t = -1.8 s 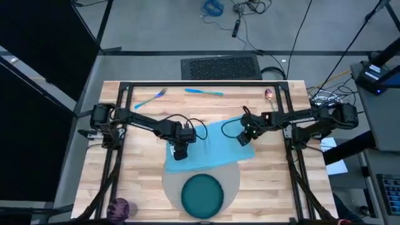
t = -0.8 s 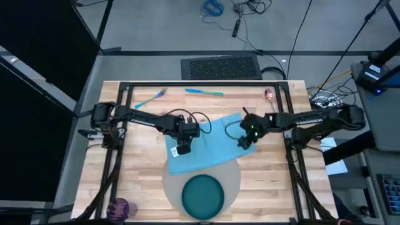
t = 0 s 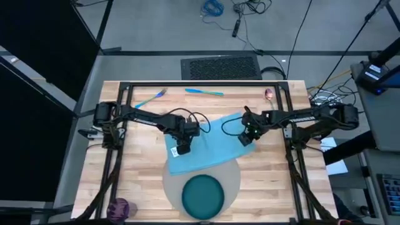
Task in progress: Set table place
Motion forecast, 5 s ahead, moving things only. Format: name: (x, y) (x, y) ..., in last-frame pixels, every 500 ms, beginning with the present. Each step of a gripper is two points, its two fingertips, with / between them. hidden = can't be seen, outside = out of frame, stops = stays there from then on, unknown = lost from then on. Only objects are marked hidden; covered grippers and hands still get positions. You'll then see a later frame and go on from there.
left gripper: (184, 141)/(184, 144) (184, 144)/(184, 146) (182, 145)/(182, 148) (178, 144)/(178, 149) (173, 144)/(173, 152) (172, 144)/(172, 154) (171, 144)/(171, 154) (173, 145)/(173, 154) (173, 147)/(174, 154) (174, 150)/(174, 154) (175, 151)/(175, 154)
right gripper: (244, 136)/(246, 138) (242, 128)/(243, 130) (237, 125)/(238, 127) (230, 129)/(231, 132) (209, 145)/(213, 153) (195, 156)/(199, 166) (196, 159)/(200, 168) (198, 162)/(200, 166) stops

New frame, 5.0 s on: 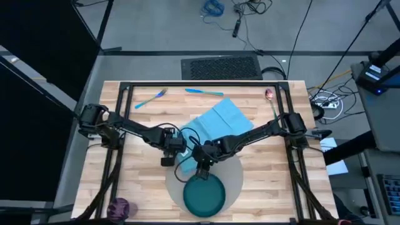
light blue cloth napkin: (209, 137) (210, 136) (210, 136) (210, 137) (210, 137) (208, 138) (205, 139) (203, 140) stops
left gripper: (175, 151)/(175, 154) (182, 149)/(182, 151) (181, 150)/(181, 153) (179, 152)/(179, 155) (177, 154)/(177, 157) (176, 155)/(176, 158) (173, 157)/(173, 159) (171, 151)/(171, 154) (169, 150)/(169, 152) (169, 154)/(169, 157) (170, 160)/(170, 163)
right gripper: (200, 163)/(201, 166) (199, 164)/(200, 167) (200, 165)/(201, 167) (200, 165)/(202, 168) (203, 162)/(205, 166) (213, 147)/(215, 155) (222, 137)/(226, 145) (227, 129)/(231, 136) (232, 124)/(236, 129) (236, 121)/(238, 124) (233, 116)/(234, 118)

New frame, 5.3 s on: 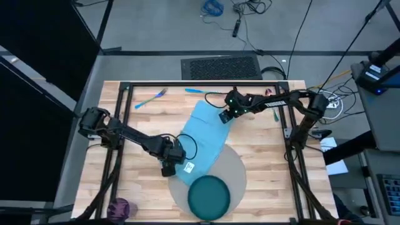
left gripper: (171, 162)/(171, 164) (173, 156)/(173, 164) (168, 154)/(167, 171) (164, 160)/(161, 176) (164, 160)/(159, 176) (166, 162)/(161, 176) (166, 166)/(163, 174) (169, 166)/(168, 170) (173, 163)/(172, 165) (173, 158)/(172, 161) (174, 154)/(174, 157)
right gripper: (227, 113)/(229, 115) (221, 108)/(225, 112) (212, 144)/(216, 156) (194, 167)/(199, 179) (191, 171)/(194, 183) (190, 171)/(194, 182) (190, 171)/(194, 182) (190, 173)/(194, 183) (190, 175)/(194, 184) stops

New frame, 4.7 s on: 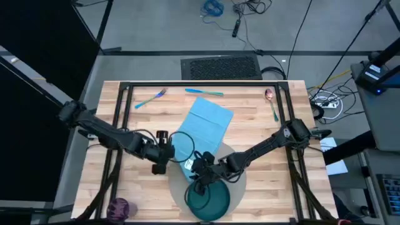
light blue cloth napkin: (201, 140) (201, 139) (201, 138) (201, 137) (202, 136) (203, 132) (205, 128) (206, 125) (207, 123) stops
left gripper: (174, 156)/(173, 158) (174, 154)/(174, 156) (177, 151)/(177, 154) (177, 150)/(177, 153) (177, 150)/(177, 152) (178, 147)/(178, 149) (183, 135)/(183, 137) (186, 122)/(186, 124) (189, 113)/(189, 115) (190, 110)/(190, 113) (190, 110)/(190, 112)
right gripper: (190, 177)/(194, 184) (189, 177)/(191, 181) (188, 176)/(189, 179) (190, 173)/(191, 176) (190, 171)/(191, 173) (193, 162)/(195, 164) (200, 148)/(201, 151) (205, 129)/(206, 132) (209, 117)/(211, 119) (212, 113)/(213, 115) (213, 112)/(214, 114)

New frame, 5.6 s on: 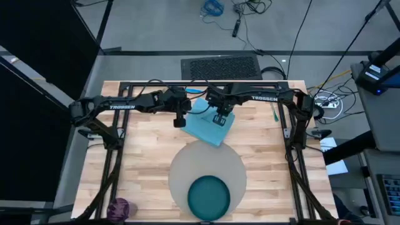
left gripper: (189, 109)/(189, 111) (189, 120)/(189, 123) (189, 128)/(189, 130) (190, 129)/(190, 131) (189, 130)/(189, 132) (189, 130)/(189, 132) (189, 128)/(189, 130) (188, 119)/(189, 122) (189, 105)/(191, 108) stops
right gripper: (214, 110)/(216, 112) (216, 108)/(218, 111) (216, 107)/(218, 111) (212, 108)/(214, 111) (210, 107)/(211, 109) (208, 103)/(210, 106) (212, 100)/(215, 103) (229, 112)/(230, 114) (228, 114)/(230, 117) (230, 117)/(232, 120) (230, 119)/(232, 122)

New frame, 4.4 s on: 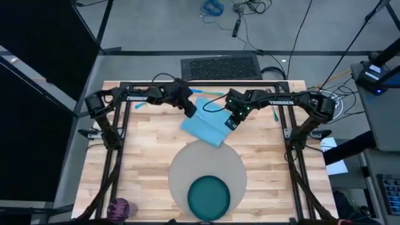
left gripper: (189, 101)/(193, 106) (189, 102)/(193, 107) (190, 104)/(194, 108) (192, 107)/(193, 109) (193, 108)/(194, 109) (193, 107)/(194, 109) (191, 107)/(193, 109) (191, 106)/(192, 108) (192, 99)/(194, 102) (193, 93)/(196, 96) (191, 94)/(195, 99)

